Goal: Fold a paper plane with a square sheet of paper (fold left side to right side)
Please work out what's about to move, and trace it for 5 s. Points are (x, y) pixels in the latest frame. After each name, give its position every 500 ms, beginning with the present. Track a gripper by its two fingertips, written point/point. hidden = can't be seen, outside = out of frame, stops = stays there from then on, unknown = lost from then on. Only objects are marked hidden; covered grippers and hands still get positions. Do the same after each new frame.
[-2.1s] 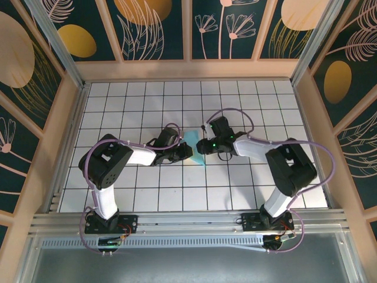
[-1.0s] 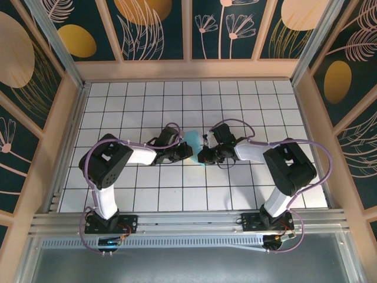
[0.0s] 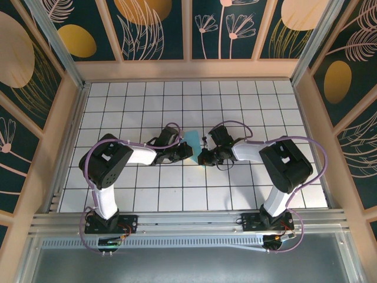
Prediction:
robot's left gripper: (191, 154)/(192, 153) (191, 154)/(191, 153) (191, 154)/(191, 153) (191, 154)/(191, 153) (190, 153)/(191, 153) (191, 153)/(191, 153) (196, 154)/(196, 154) (194, 156)/(194, 156) (189, 153)/(189, 153) (172, 144)/(172, 144) (188, 151)/(188, 151)
robot's right gripper: (199, 163)/(199, 163) (201, 165)/(201, 165) (207, 165)/(207, 165) (199, 162)/(199, 162) stops

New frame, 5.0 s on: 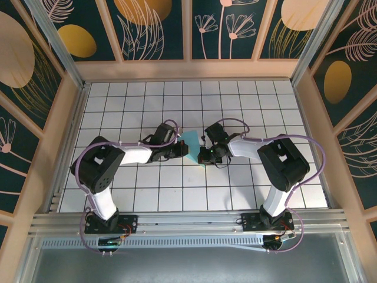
robot's left gripper: (188, 151)/(188, 151) (187, 152)/(187, 152) (187, 152)/(187, 152) (187, 152)/(187, 152) (187, 152)/(187, 152) (187, 152)/(187, 152) (187, 150)/(187, 150) (186, 149)/(187, 149) (171, 131)/(180, 130) (146, 144)/(160, 139) (150, 144)/(163, 138)
robot's right gripper: (200, 163)/(200, 163) (200, 163)/(200, 163) (202, 160)/(202, 160) (199, 159)/(199, 159) (192, 159)/(192, 159) (191, 159)/(191, 159) (200, 167)/(200, 167) (211, 160)/(215, 161) (214, 140)/(227, 140) (198, 148)/(207, 146) (195, 150)/(198, 149)

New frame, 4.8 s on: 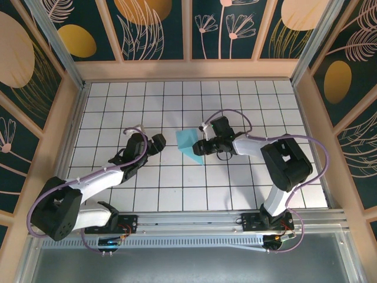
robot's left gripper: (147, 144)/(161, 137) (156, 142)/(168, 135) (168, 140)/(176, 133) (177, 140)/(184, 134) (181, 138)/(183, 136) (180, 136)/(180, 136) (180, 135)/(180, 135) (183, 136)/(183, 136) stops
robot's right gripper: (194, 150)/(201, 148) (197, 149)/(197, 149) (199, 144)/(199, 144) (199, 144)/(199, 144) (199, 144)/(199, 144) (204, 139)/(212, 137) (213, 137)/(227, 135) (199, 152)/(210, 148) (191, 156)/(201, 152) stops

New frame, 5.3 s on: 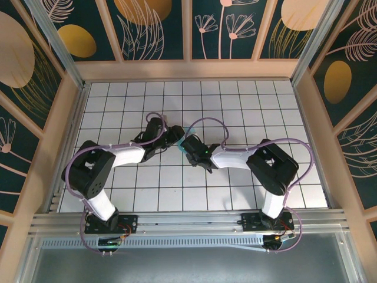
robot's left gripper: (178, 135)/(182, 131) (161, 135)/(168, 129) (158, 137)/(166, 131) (159, 139)/(167, 133) (165, 142)/(172, 137) (175, 143)/(181, 139) (181, 143)/(188, 139) (184, 143)/(191, 139) stops

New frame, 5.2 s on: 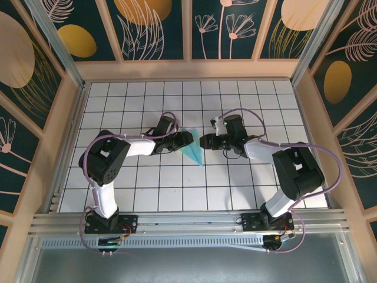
robot's right gripper: (199, 143)/(204, 142) (196, 146)/(200, 146) stops

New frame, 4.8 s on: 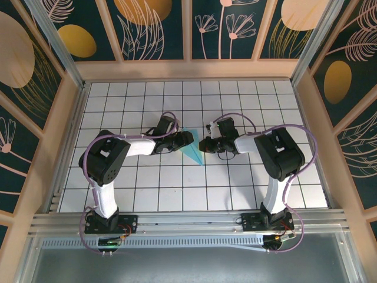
robot's left gripper: (184, 144)/(192, 140) (182, 141)/(191, 137) (182, 129)/(189, 127) (190, 135)/(190, 135) (192, 140)/(192, 140) (190, 142)/(190, 142) stops
robot's right gripper: (199, 148)/(199, 148) (199, 148)/(199, 148) (199, 148)/(199, 148) (199, 148)/(199, 148) (198, 148)/(199, 148) (198, 149)/(199, 149) (198, 148)/(198, 148) (198, 145)/(202, 145) (199, 149)/(199, 149) (194, 157)/(194, 157) (196, 159)/(196, 160)

